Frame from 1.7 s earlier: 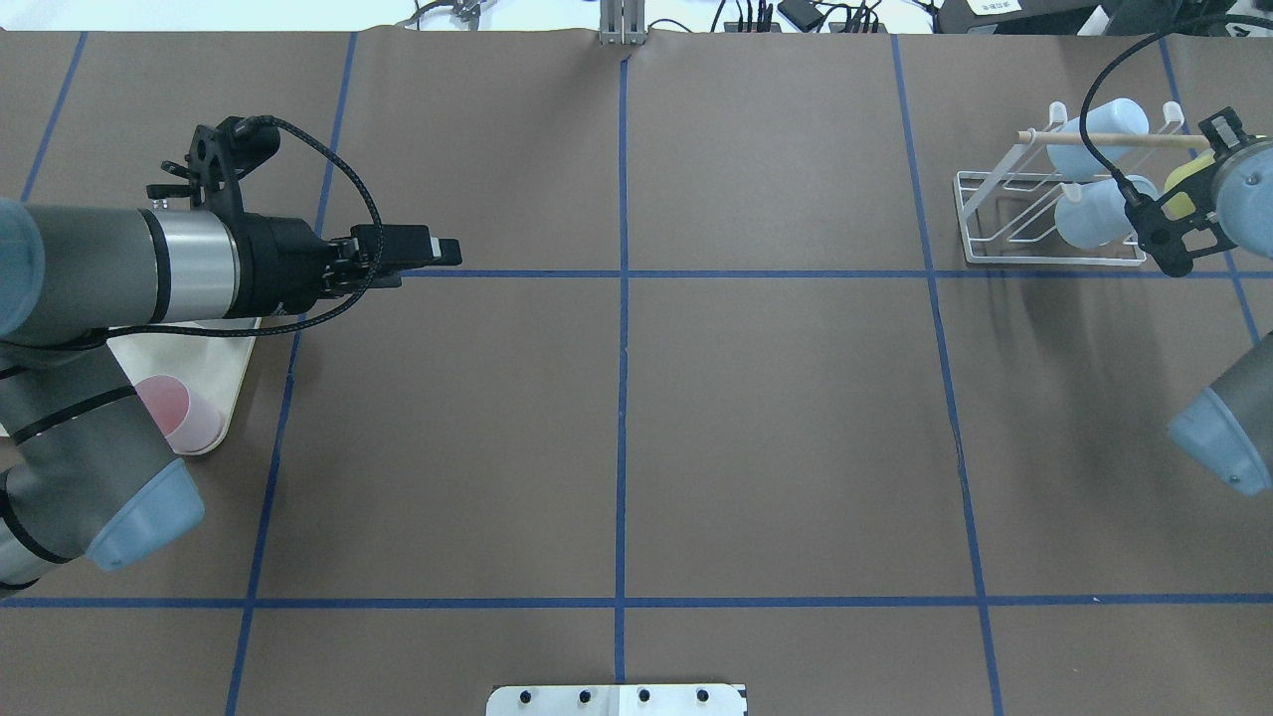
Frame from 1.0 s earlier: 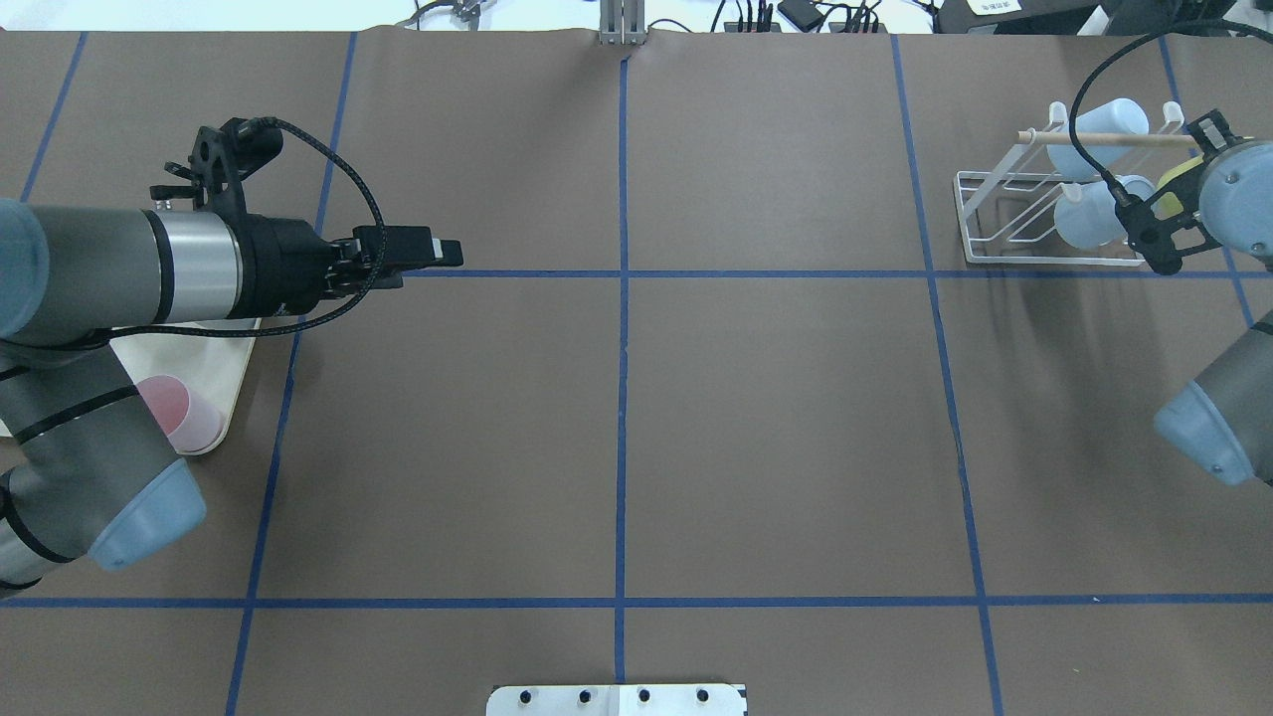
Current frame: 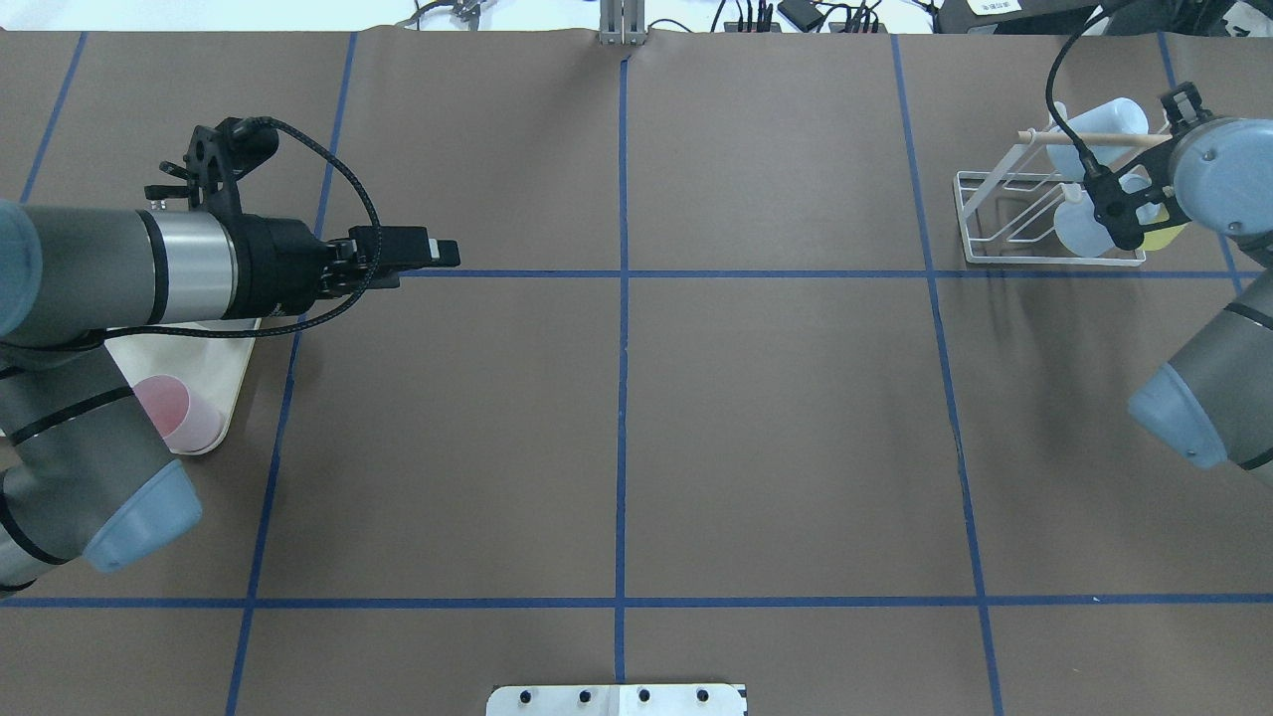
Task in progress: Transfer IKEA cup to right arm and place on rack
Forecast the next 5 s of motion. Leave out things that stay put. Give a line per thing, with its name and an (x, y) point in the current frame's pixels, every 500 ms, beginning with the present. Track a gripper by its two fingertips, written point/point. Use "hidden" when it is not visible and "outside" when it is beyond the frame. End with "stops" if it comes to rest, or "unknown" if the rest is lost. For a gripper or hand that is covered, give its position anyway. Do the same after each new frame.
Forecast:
pink cup: (169, 414) (169, 414) (169, 414) (169, 414) (169, 414) (169, 414) (169, 414) (169, 414) (168, 413) (163, 411) (141, 402)
robot's left gripper: (402, 275)/(457, 255) (339, 285)/(395, 277) (188, 277)/(251, 295) (104, 302)/(171, 324) (75, 319)/(141, 339) (71, 330)/(135, 349) (76, 352)/(137, 372) (100, 381)/(158, 403) (121, 392)/(153, 404) (135, 396)/(142, 399) (127, 394)/(128, 395)
robot's right gripper: (1213, 183)/(1179, 120) (1066, 220)/(1072, 138) (875, 281)/(923, 209) (741, 325)/(805, 268) (708, 321)/(777, 267) stops

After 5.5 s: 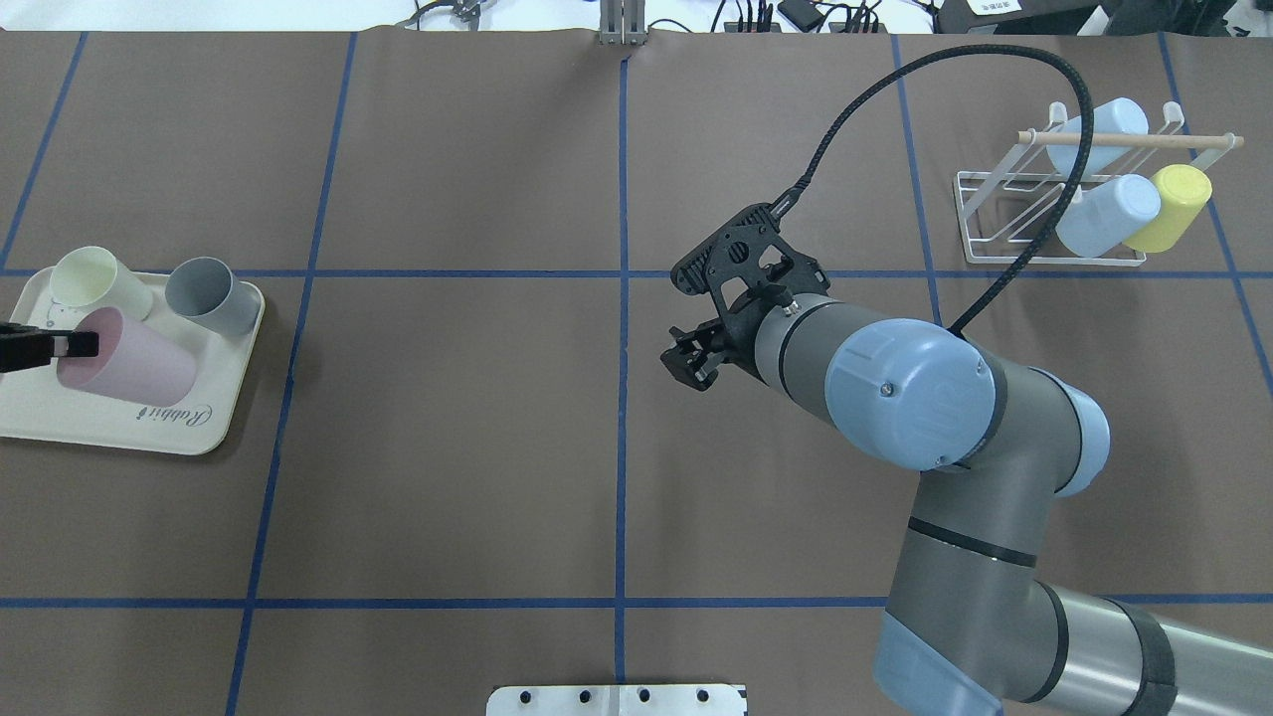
pink cup: (127, 358) (275, 275) (416, 276) (471, 311) (524, 345) (532, 359) (537, 368) (544, 371) (553, 374) stops
robot's left gripper: (86, 357)/(88, 358) (210, 278)/(212, 277) (354, 275)/(355, 273) (441, 312)/(442, 311) (482, 344)/(484, 343) (494, 362)/(496, 360) (501, 372)/(502, 371) (506, 375)/(507, 374) (514, 377)/(515, 376) (524, 381)/(526, 380) (524, 381)/(526, 380)
robot's right gripper: (680, 335)/(747, 279) (599, 386)/(659, 315) (553, 425)/(606, 346) (544, 432)/(596, 351) (540, 431)/(592, 349) (542, 433)/(590, 347) (542, 433)/(590, 347) (540, 433)/(588, 347) (539, 434)/(587, 348) (540, 433)/(587, 349) (536, 423)/(577, 354)

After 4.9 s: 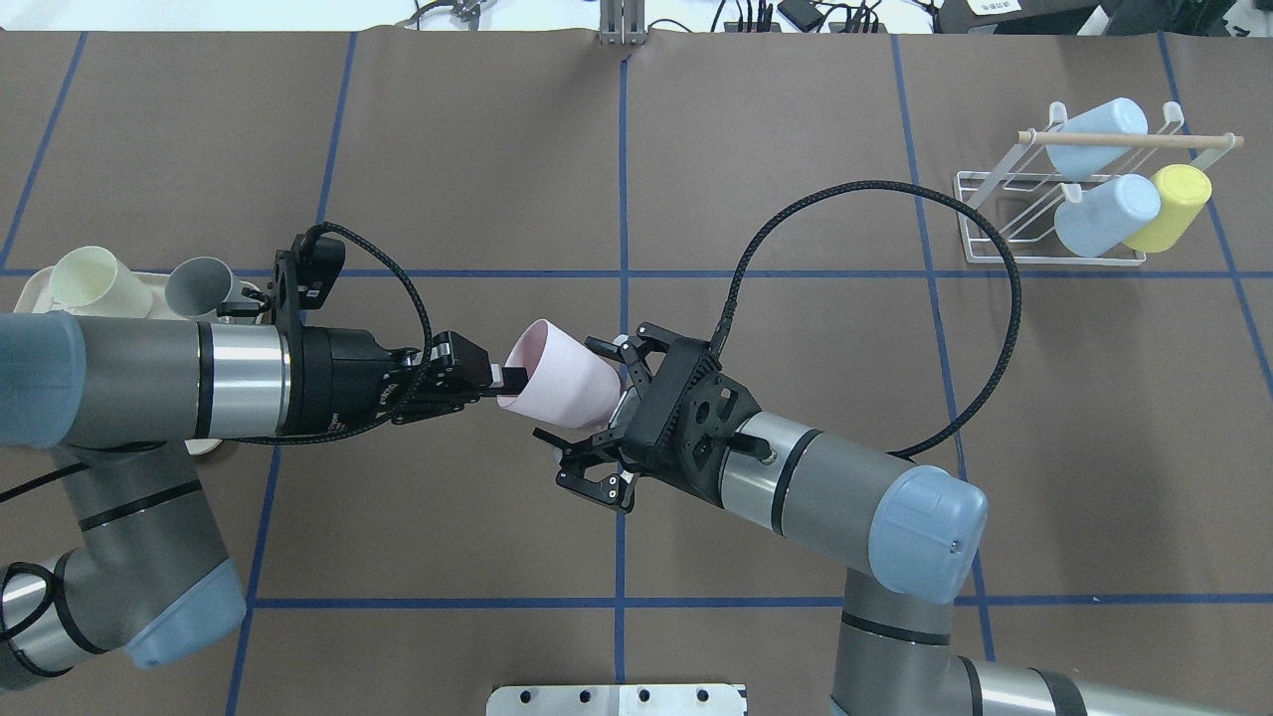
pink cup: (561, 376) (559, 378) (562, 373) (581, 346) (659, 267) (763, 202) (881, 162) (944, 150) (1017, 148) (1085, 145) (1095, 139)
robot's left gripper: (525, 381)/(526, 380) (525, 381)/(527, 380) (504, 382)/(533, 363) (460, 368)/(503, 339) (402, 365)/(447, 351) (392, 362)/(438, 350) stops
robot's right gripper: (537, 428)/(581, 351) (534, 419)/(572, 355) (537, 419)/(574, 356) (553, 389)/(591, 328) (630, 307)/(667, 250) (746, 250)/(779, 193) (895, 196)/(915, 130) (1038, 165)/(1027, 101) (1099, 172)/(1075, 114) (1114, 180)/(1088, 124) (1124, 179)/(1097, 123)

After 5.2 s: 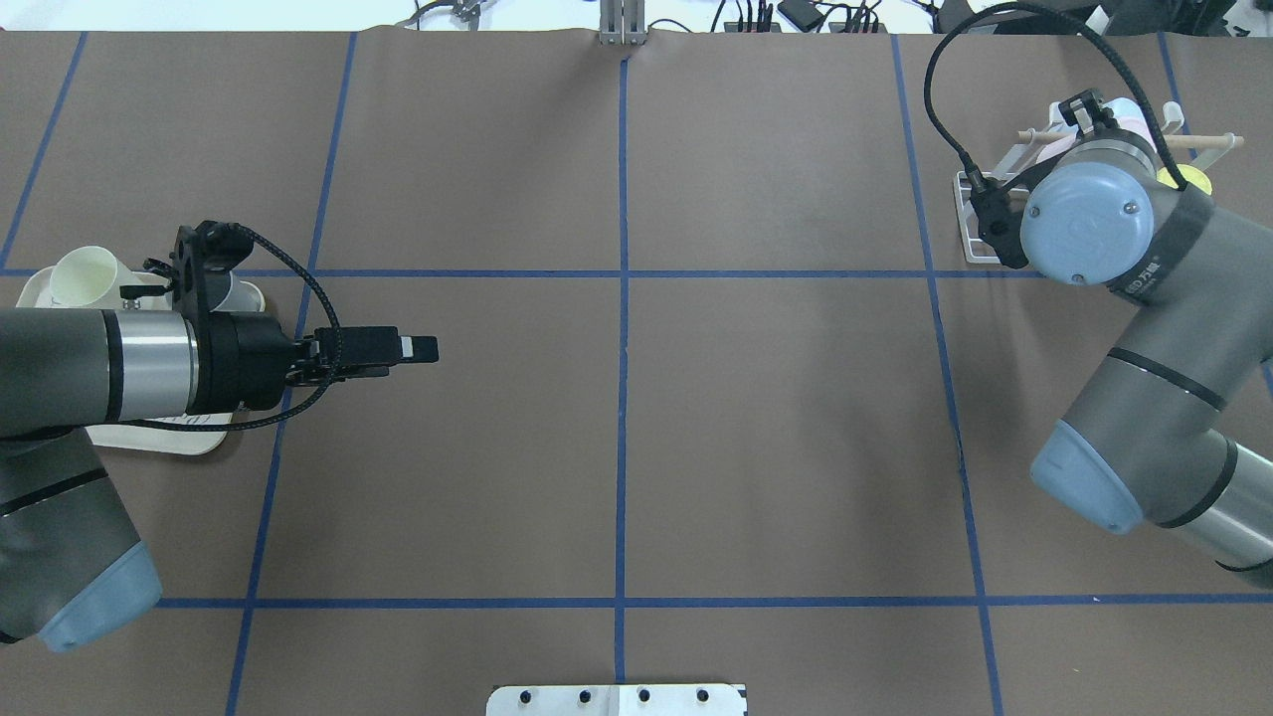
pink cup: (1098, 137) (1099, 146) (1101, 159) (1100, 165) (1097, 170) (1085, 183) (1069, 200) (1054, 215) stops
robot's left gripper: (391, 362)/(436, 349) (391, 363)/(437, 350) (391, 363)/(436, 350) (391, 364)/(437, 351) (391, 364)/(437, 351) (392, 364)/(437, 350) (392, 364)/(437, 350) (357, 356)/(403, 346) (185, 291)/(241, 306) (22, 224)/(91, 255) outside/(41, 225)
robot's right gripper: (1127, 178)/(1100, 123) (1128, 183)/(1100, 129) (1126, 190)/(1097, 137) (1121, 194)/(1092, 141) (1118, 198)/(1091, 146) (1116, 203)/(1089, 145) (1102, 195)/(1077, 136) (987, 215)/(992, 145) (828, 242)/(872, 169) (686, 243)/(759, 182) (623, 261)/(703, 209)

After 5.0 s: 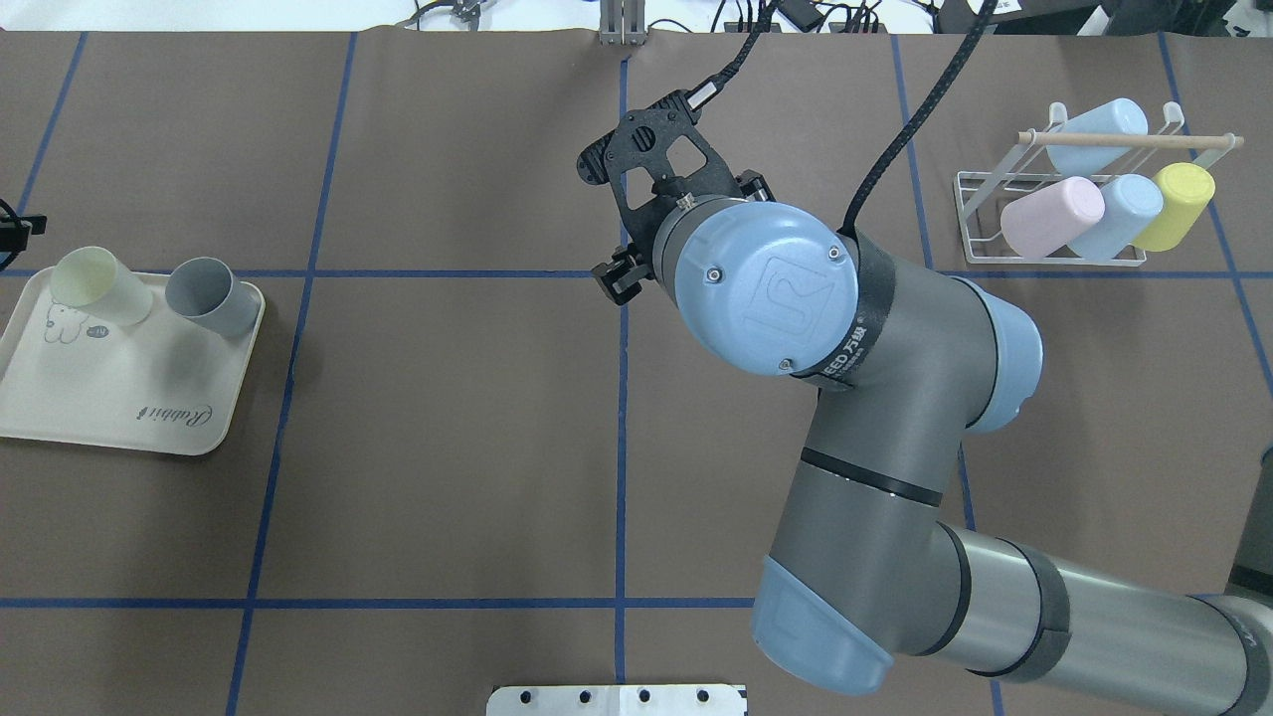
cream white cup: (101, 284) (101, 284) (101, 284) (101, 284) (104, 283) (88, 266) (146, 234) (295, 212) (426, 209) (499, 265) (546, 309)
robot's left gripper: outside/(41, 224) outside/(48, 229) (24, 243)/(83, 260) (52, 257)/(87, 267) (65, 262)/(84, 268) (74, 261)/(74, 261) (29, 203)/(30, 203) (147, 169)/(148, 168) (370, 196)/(371, 195) (462, 244)/(463, 243) (500, 300)/(500, 299)
robot's right gripper: (623, 262)/(702, 210) (620, 268)/(700, 217) (624, 271)/(703, 219) (629, 274)/(708, 222) (631, 274)/(709, 221) (635, 269)/(713, 217) (624, 278)/(700, 228) (606, 314)/(677, 262) (588, 349)/(654, 285) (572, 388)/(630, 311) (569, 391)/(625, 313)

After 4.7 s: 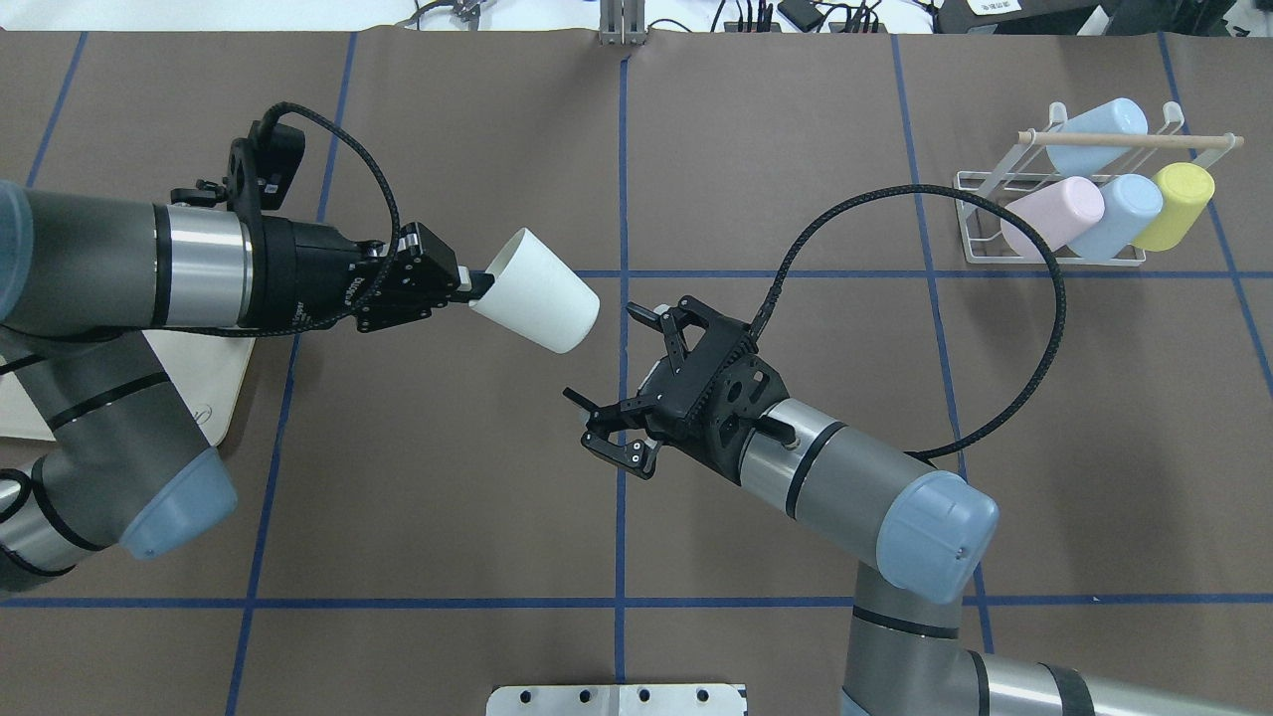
cream white cup: (535, 292) (556, 325) (569, 338) (577, 338) (582, 339) (581, 341) (580, 342) (582, 339) (624, 296) (700, 224) (784, 144)
robot's left gripper: (483, 275)/(484, 274) (509, 315)/(510, 315) (526, 332)/(527, 331) (536, 336)/(537, 336) (541, 335)/(542, 334) (541, 334)/(542, 333) (540, 334)/(541, 333) (530, 329)/(545, 319) (478, 323)/(527, 293) (452, 320)/(501, 297) (448, 316)/(498, 292)
robot's right gripper: (569, 391)/(626, 314) (568, 392)/(625, 314) (565, 394)/(622, 315) (564, 397)/(620, 318) (560, 393)/(612, 322) (560, 388)/(606, 325) (560, 384)/(603, 326) (560, 382)/(603, 324) (581, 351)/(623, 296) (675, 278)/(716, 229) (798, 177)/(822, 118)

